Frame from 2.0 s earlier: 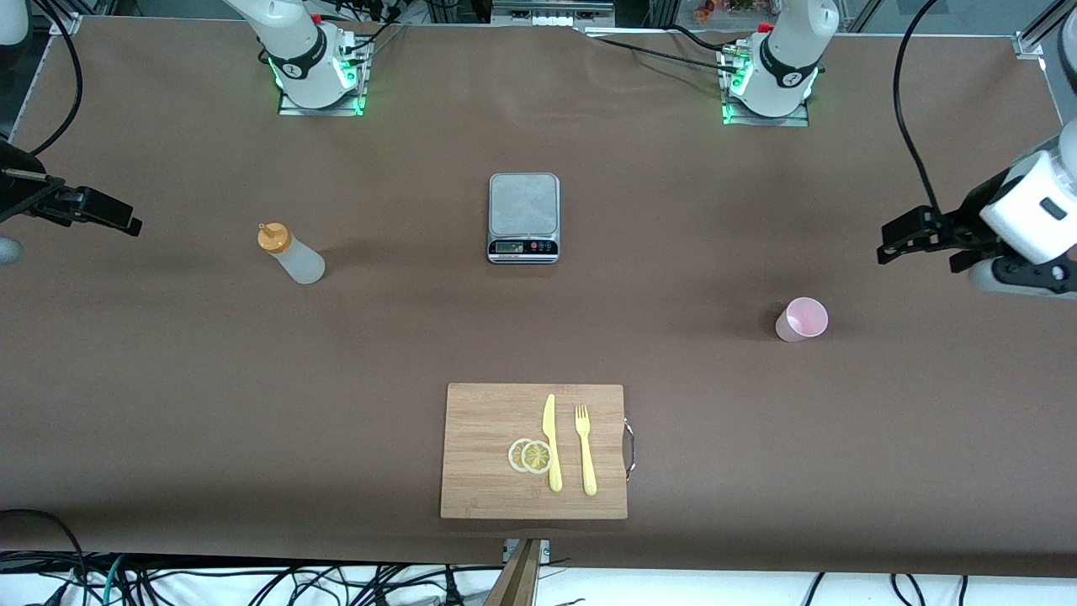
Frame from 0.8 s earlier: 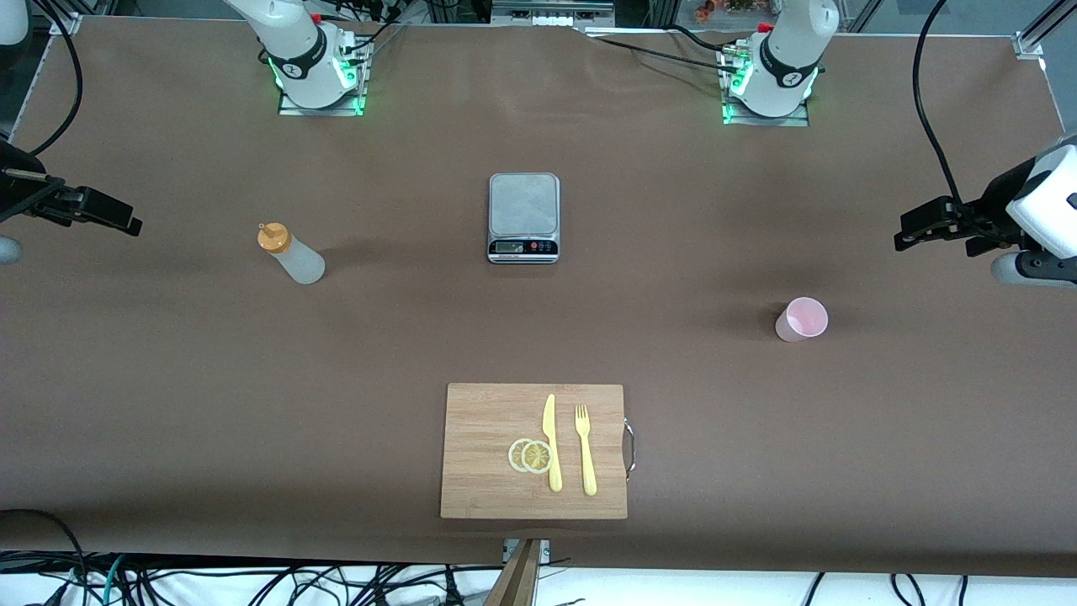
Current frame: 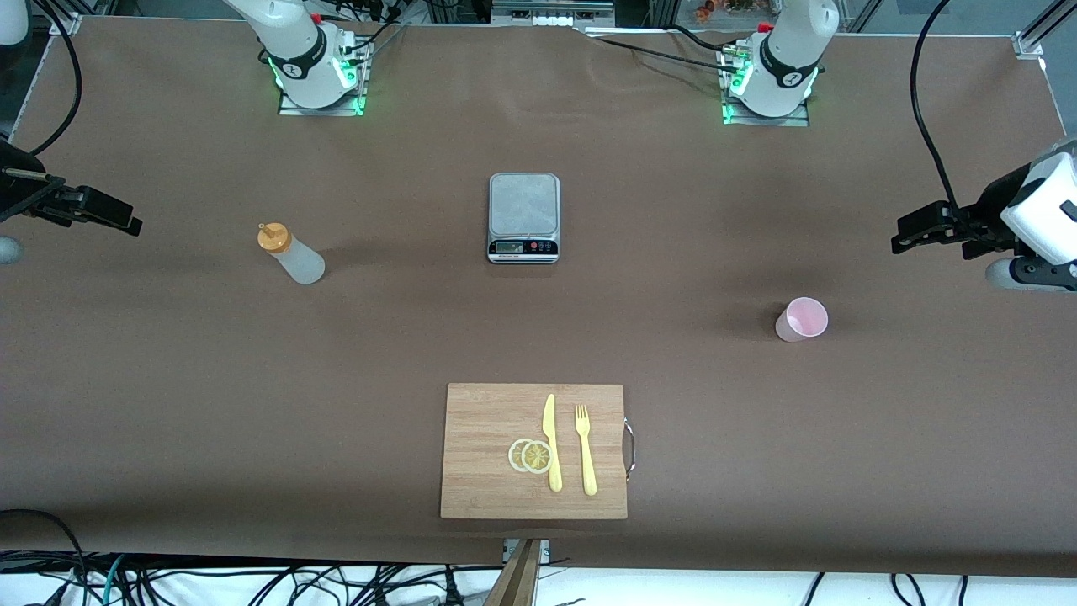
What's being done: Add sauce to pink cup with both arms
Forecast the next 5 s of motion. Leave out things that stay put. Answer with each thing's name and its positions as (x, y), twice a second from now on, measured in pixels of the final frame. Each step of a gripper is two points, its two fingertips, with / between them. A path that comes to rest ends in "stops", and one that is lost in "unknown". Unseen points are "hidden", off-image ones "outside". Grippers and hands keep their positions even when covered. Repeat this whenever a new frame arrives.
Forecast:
pink cup: (801, 320) (801, 320) (801, 320) (801, 320) (801, 320) (801, 320) (801, 320) (793, 320) (763, 320) (642, 277) (558, 223)
robot's left gripper: (895, 247)/(960, 251) (893, 247)/(958, 252) (888, 258)/(951, 262) (846, 314)/(899, 319) (812, 318)/(857, 325) (805, 314)/(845, 319) (808, 312)/(835, 315) (818, 315)/(826, 315) (785, 320)/(787, 320) (651, 277)/(652, 278) (571, 221)/(573, 221)

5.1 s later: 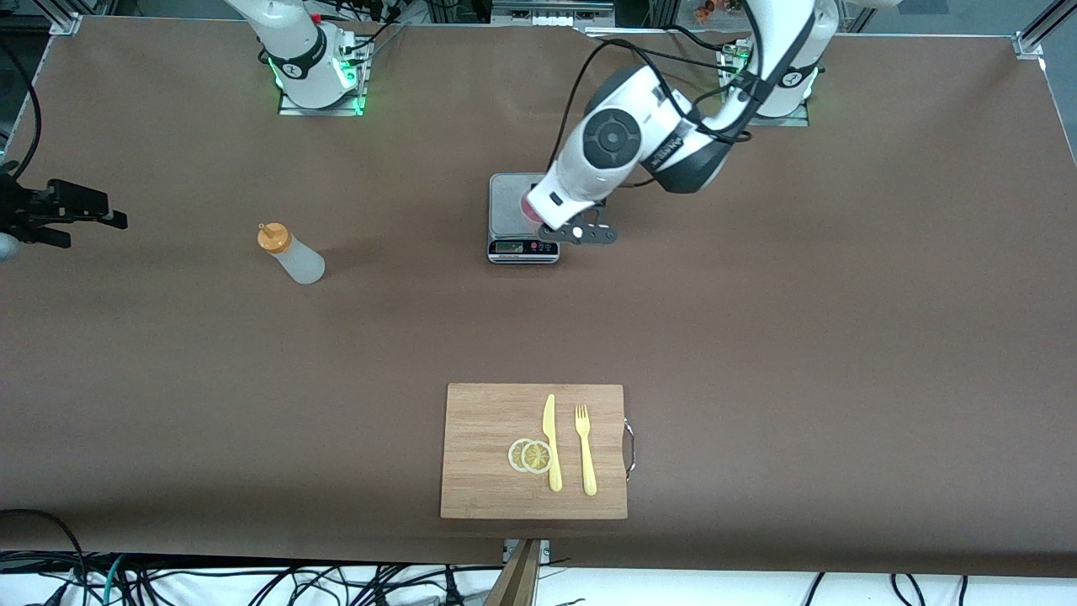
sauce bottle with orange cap: (293, 254) (293, 254) (293, 254) (293, 254) (293, 254) (293, 254) (290, 256) (282, 262) (298, 267) (334, 252) (395, 226)
robot's left gripper: (558, 206)/(560, 207) (542, 191)/(544, 191) (541, 188)/(543, 188) (526, 189)/(557, 189) (530, 210)/(579, 207) (668, 261)/(724, 261) (850, 271)/(905, 267) (889, 230)/(953, 230) (886, 236)/(949, 238) (878, 239)/(941, 241) (875, 240)/(937, 243)
robot's right gripper: (69, 241)/(122, 224) (121, 270)/(147, 226) (194, 268)/(198, 219) (242, 254)/(241, 207) (274, 264)/(271, 220) (288, 269)/(284, 225) (302, 261)/(298, 231) (294, 263)/(291, 246) (306, 273)/(301, 254) (333, 265)/(330, 245) (400, 238)/(398, 218)

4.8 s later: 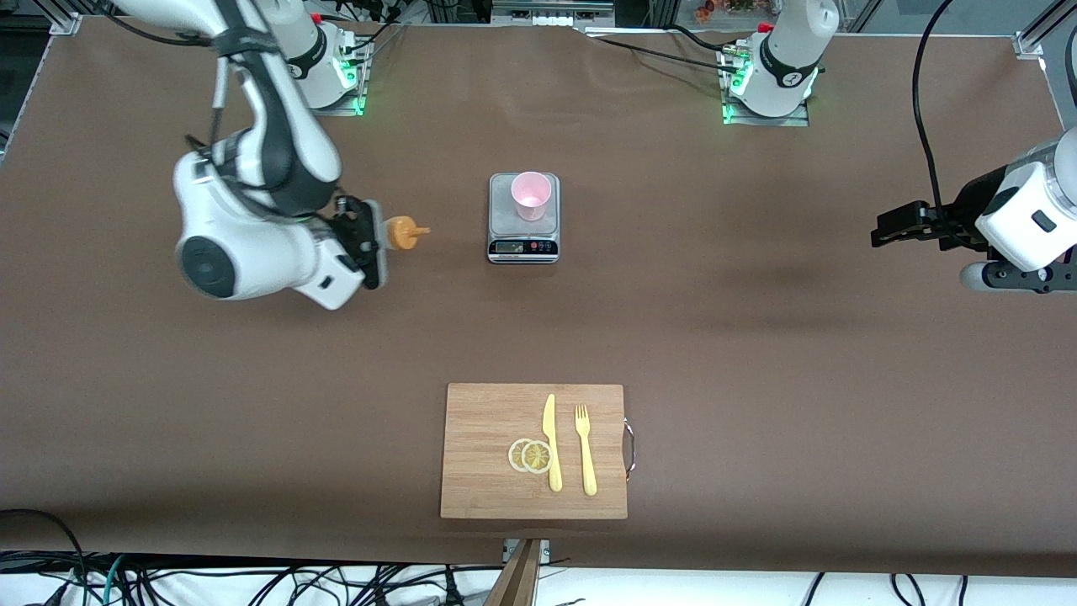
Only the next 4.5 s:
sauce bottle with orange cap: (374, 236) (435, 207) (444, 196) (454, 190) (455, 185) (458, 178) (461, 180) (443, 190) (427, 183) (427, 183)
robot's right gripper: (377, 246)/(375, 226) (430, 221)/(430, 201) (447, 207)/(448, 188) (457, 200)/(459, 181) (451, 195)/(453, 177) (456, 189)/(457, 170) (459, 192)/(460, 175) (443, 205)/(445, 179) (434, 202)/(438, 175) (444, 202)/(447, 177)

